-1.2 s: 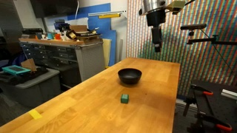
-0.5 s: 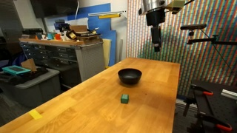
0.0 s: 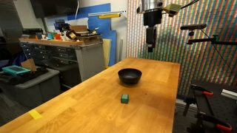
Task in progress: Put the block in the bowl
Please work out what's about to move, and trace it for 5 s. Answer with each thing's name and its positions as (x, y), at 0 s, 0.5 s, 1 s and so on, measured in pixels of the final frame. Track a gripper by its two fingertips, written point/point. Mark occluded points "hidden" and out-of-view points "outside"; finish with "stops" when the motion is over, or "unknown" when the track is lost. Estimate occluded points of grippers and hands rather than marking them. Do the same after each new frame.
green block: (125, 99) (125, 99) (125, 99) (125, 99) (125, 99) (125, 99) (125, 99) (125, 99) (124, 99) (123, 94) (121, 82)
gripper: (153, 48)/(150, 52) (145, 54)/(143, 60) (137, 62)/(134, 70) (129, 70)/(126, 80) (125, 79)/(122, 89) (125, 85)/(122, 96) (126, 91)/(123, 102) (126, 95)/(125, 104) (126, 98)/(125, 103) (124, 95)/(123, 100) (122, 81)/(120, 85)

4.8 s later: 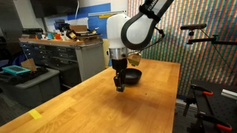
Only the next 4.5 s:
green block: (121, 87) (122, 73) (125, 66) (127, 66) (126, 71) (126, 76) stops
gripper: (123, 87)/(121, 91) (123, 73)/(121, 76) (128, 65)/(124, 67) (130, 66)/(126, 68) (129, 72)/(125, 74) (129, 75)/(124, 78) (130, 73)/(121, 76) (131, 68)/(123, 72) (136, 66)/(128, 69) (139, 65)/(131, 69)

